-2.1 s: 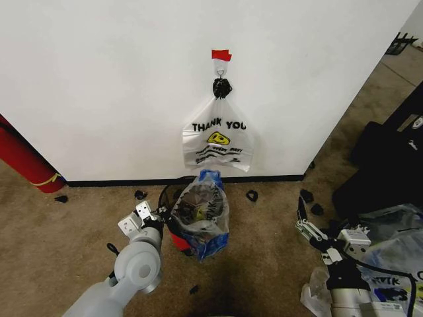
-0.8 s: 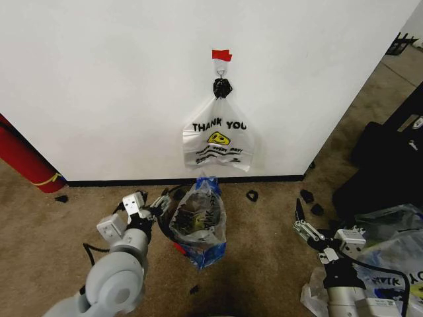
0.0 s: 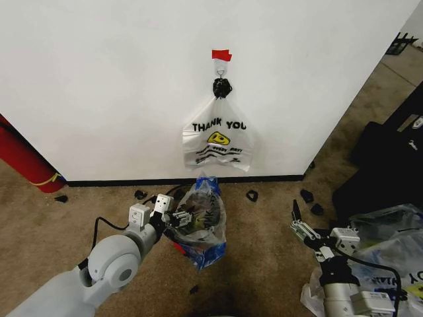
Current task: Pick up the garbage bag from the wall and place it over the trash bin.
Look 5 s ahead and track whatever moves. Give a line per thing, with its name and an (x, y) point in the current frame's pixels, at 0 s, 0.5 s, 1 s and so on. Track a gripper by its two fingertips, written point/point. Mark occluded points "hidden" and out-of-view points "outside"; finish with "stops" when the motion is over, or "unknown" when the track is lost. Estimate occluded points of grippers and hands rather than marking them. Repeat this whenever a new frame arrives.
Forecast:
clear plastic bag with blue tape: (200, 220) (200, 220) (201, 220) (201, 220) (202, 220) (202, 220) (202, 220) (206, 221) (209, 219) (210, 213) (212, 211)
red round trash bin: (190, 221) (190, 221) (190, 221) (190, 221) (190, 221) (190, 221) (190, 221) (193, 223) (201, 223) (210, 217) (215, 215)
robot's left gripper: (172, 201)/(193, 206) (176, 207)/(183, 208) (179, 206)/(179, 206) (182, 206)/(183, 206) (183, 206)/(183, 206) (183, 205)/(183, 205) (183, 205)/(183, 205) (187, 207)/(187, 207) (185, 204)/(185, 204) (175, 203)/(175, 203) (169, 202)/(169, 202)
robot's right gripper: (333, 206)/(298, 202) (327, 205)/(293, 203) (284, 214)/(260, 211) (241, 195)/(218, 196) (232, 209)/(208, 210) (228, 212)/(206, 212) (221, 216)/(211, 216) (219, 216)/(219, 216) (226, 211)/(225, 211) (236, 207)/(236, 207) (245, 209)/(245, 209)

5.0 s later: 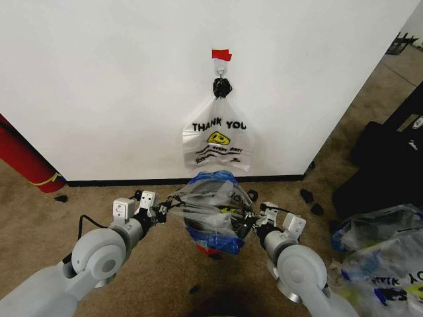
clear plastic bag with blue tape: (212, 211) (215, 208) (219, 208) (224, 207) (225, 206) (223, 205) (226, 205) (227, 209) (226, 209) stops
red round trash bin: (215, 215) (219, 214) (223, 213) (229, 211) stops
robot's left gripper: (169, 202)/(169, 202) (171, 209)/(171, 209) (169, 192)/(180, 194) (192, 199)/(216, 218) (205, 214)/(221, 234) (208, 222)/(212, 226) (214, 235)/(215, 235) (216, 251)/(216, 251) (213, 249)/(215, 251) (200, 239)/(213, 255) (182, 198)/(205, 216)
robot's right gripper: (245, 209)/(245, 209) (249, 206)/(248, 206) (255, 206)/(255, 205) (261, 205)/(260, 205) (258, 204)/(258, 204) (256, 204)/(256, 204) (258, 202)/(258, 201) (260, 202)/(260, 202) (257, 202)/(257, 202) (257, 200)/(257, 200) (256, 198)/(256, 198)

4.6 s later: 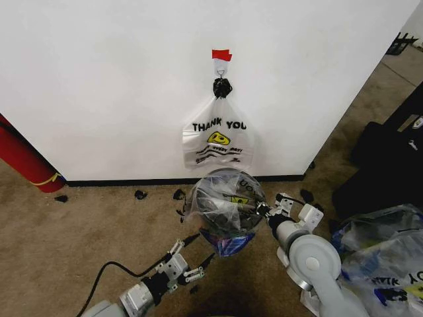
clear plastic bag with blue tape: (225, 210) (224, 212) (222, 215) (221, 217) (221, 217) (222, 217) (221, 216) (220, 215) (221, 215) (220, 215) (217, 215)
red round trash bin: (229, 207) (228, 210) (227, 213) (226, 215) (226, 215) (226, 216) (224, 214) (223, 213) (223, 214) (222, 213) (219, 213)
robot's left gripper: (199, 237)/(213, 255) (178, 188)/(201, 202) (174, 163)/(193, 167) (181, 170)/(193, 177) (189, 176)/(193, 178) (188, 171)/(191, 172) (193, 177)/(202, 181) (198, 179)/(199, 179) (197, 179)/(197, 179) (194, 181)/(196, 182) (165, 171)/(177, 179)
robot's right gripper: (258, 200)/(257, 200) (255, 196)/(254, 196) (252, 190)/(252, 190) (247, 192)/(247, 192) (246, 191)/(246, 191) (247, 191)/(247, 191) (246, 191)/(246, 191) (246, 189)/(246, 189) (245, 189)/(245, 189) (245, 189)/(244, 189) (241, 190)/(241, 190)

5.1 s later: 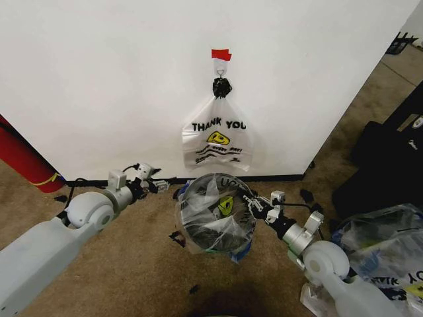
clear plastic bag with blue tape: (216, 215) (221, 207) (224, 205) (225, 204) (225, 204) (225, 204) (229, 203) (235, 201) stops
red round trash bin: (218, 213) (223, 205) (226, 203) (226, 202) (226, 202) (227, 202) (231, 201) (235, 199) stops
robot's left gripper: (161, 170)/(175, 178) (188, 173)/(200, 179) (205, 195)/(205, 195) (223, 201)/(223, 201) (230, 209)/(230, 209) (229, 206)/(229, 206) (230, 200)/(230, 200) (230, 173)/(230, 173) (242, 173)/(242, 173) (234, 176)/(235, 176) (231, 177)/(231, 177)
robot's right gripper: (241, 189)/(240, 190) (251, 186)/(250, 186) (251, 185)/(251, 185) (251, 184)/(251, 184) (252, 184)/(252, 184) (254, 184)/(253, 184) (258, 180)/(258, 180) stops

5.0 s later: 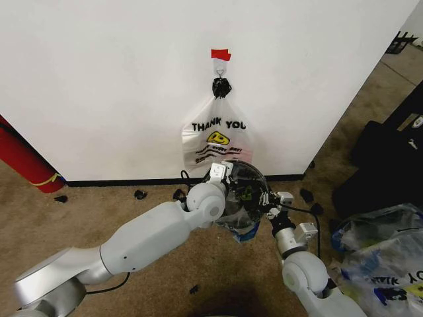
clear plastic bag with blue tape: (235, 198) (234, 197) (233, 196) (232, 197) (229, 197) (230, 197) (228, 198) (228, 197) (229, 199) (227, 202) (225, 203)
red round trash bin: (235, 195) (235, 195) (235, 195) (233, 196) (231, 196) (232, 195) (230, 197) (229, 195) (230, 197) (229, 200) (227, 201)
robot's left gripper: (231, 177)/(231, 177) (230, 177)/(230, 177) (241, 185)/(241, 185) (233, 182)/(233, 182) (235, 185)/(235, 185) (238, 188)/(238, 188) (244, 200)/(244, 200) (241, 194)/(241, 194) (239, 191)/(239, 191) (245, 210)/(245, 210) (245, 205)/(245, 205)

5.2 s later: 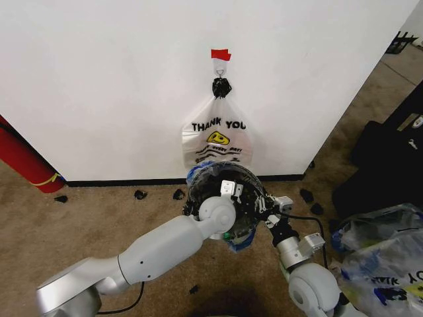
clear plastic bag with blue tape: (223, 203) (226, 201) (223, 204) (225, 205) (230, 205) (231, 204) (229, 209) (225, 211) (215, 217) (213, 221) (213, 223)
red round trash bin: (225, 201) (228, 199) (225, 201) (227, 203) (231, 202) (232, 201) (231, 206) (226, 210) (216, 216) (213, 220) (213, 223)
robot's left gripper: (243, 202)/(244, 203) (242, 202)/(242, 202) (241, 196)/(241, 196) (246, 200)/(246, 200) (248, 199)/(248, 199) (213, 176)/(224, 177) (145, 173)/(170, 169) (105, 186)/(133, 179) (91, 186)/(124, 186) (90, 188)/(121, 186) (89, 190)/(119, 186)
robot's right gripper: (255, 183)/(254, 183) (257, 181)/(257, 181) (254, 184)/(254, 184) (256, 184)/(256, 184) (257, 188)/(256, 188) (260, 188)/(259, 188) (259, 195)/(259, 195) (252, 200)/(252, 200) (243, 205)/(243, 205) (241, 208)/(241, 208) (248, 213)/(238, 208)

